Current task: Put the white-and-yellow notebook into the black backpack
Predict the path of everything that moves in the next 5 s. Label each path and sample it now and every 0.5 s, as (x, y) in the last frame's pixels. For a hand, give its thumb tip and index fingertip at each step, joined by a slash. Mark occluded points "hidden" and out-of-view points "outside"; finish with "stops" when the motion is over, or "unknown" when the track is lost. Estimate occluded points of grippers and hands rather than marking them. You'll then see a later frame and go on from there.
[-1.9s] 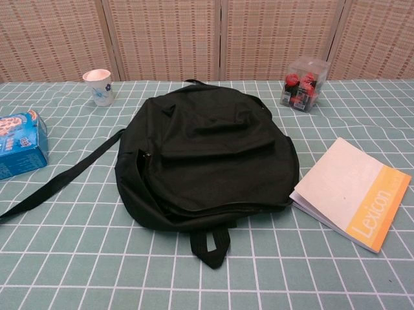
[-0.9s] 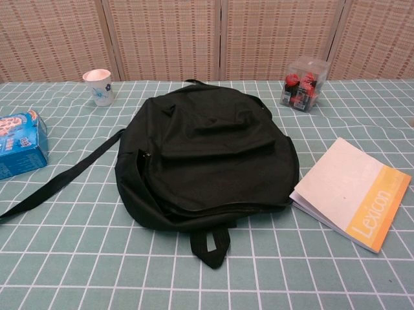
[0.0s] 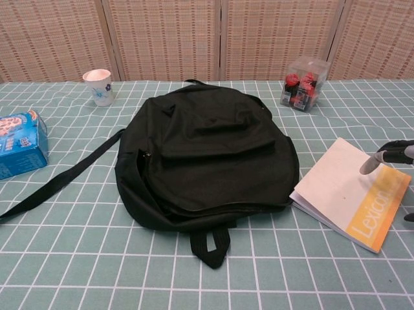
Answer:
white-and-yellow notebook: (353, 193) (351, 192) (336, 182) (304, 161) (288, 152) (285, 147) (319, 137) (364, 100) (387, 70) (394, 68) (395, 71)
black backpack: (206, 159) (206, 159) (206, 159) (204, 159) (198, 157) stops
left robot hand: outside outside outside outside outside outside outside (0, 74)/(7, 33) (60, 112)/(100, 71) (125, 157)/(166, 125) (154, 181)/(187, 155)
right robot hand: (404, 218)/(361, 172) (392, 218)/(351, 174) (373, 203)/(337, 163) (338, 178)/(312, 148) (322, 164)/(310, 154) (320, 155)/(314, 151) (352, 124)/(348, 118) (403, 79)/(403, 69) outside outside outside

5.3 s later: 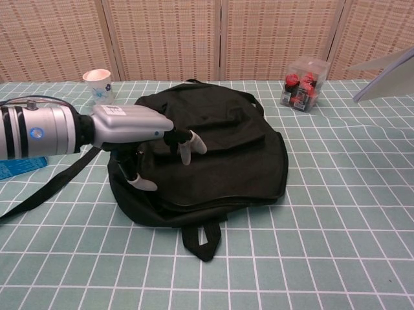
white-and-yellow notebook: (396, 72) (395, 73) (398, 75) (399, 76) (399, 76) (399, 77) (399, 72) (400, 62) (379, 60) (320, 78) (254, 101)
black backpack: (195, 155) (195, 155) (195, 155) (195, 155) (195, 155) (197, 155) (197, 155) (196, 154) (198, 140) (197, 134) (197, 132)
left robot hand: (157, 188)/(186, 163) (153, 191)/(186, 164) (157, 201)/(209, 167) (159, 202)/(208, 169) (160, 202)/(204, 167) (175, 189)/(195, 177) (180, 172)/(188, 172) (167, 123)/(174, 119) (148, 78)/(155, 72) (144, 65)/(151, 60) (146, 61)/(152, 56)

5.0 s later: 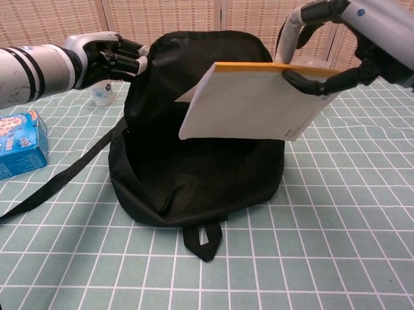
white-and-yellow notebook: (254, 101) (239, 120) (236, 130) (220, 127) (201, 137) (198, 158) (193, 155) (186, 143) (187, 146) (189, 150) hidden
black backpack: (197, 132) (196, 129) (195, 129) (195, 128) (194, 126) (194, 125) (193, 123) (191, 123) (189, 123) (189, 123) (191, 142)
left robot hand: (146, 61)/(152, 56) (141, 60)/(147, 54) (138, 61)/(144, 55) (136, 60)/(142, 54) (133, 58)/(139, 52) (129, 57)/(135, 51) (127, 56)/(133, 50) (124, 54)/(130, 48) (121, 53)/(127, 47) (118, 55)/(125, 49) (121, 60)/(129, 46)
right robot hand: (283, 74)/(280, 65) (243, 93)/(241, 88) (242, 105)/(242, 99) (231, 103)/(230, 96) (207, 120)/(206, 113) (203, 160)/(203, 153) (203, 172)/(203, 164) (196, 162)/(195, 154) (199, 167)/(186, 144) (218, 165)/(193, 125) (293, 147)/(263, 96)

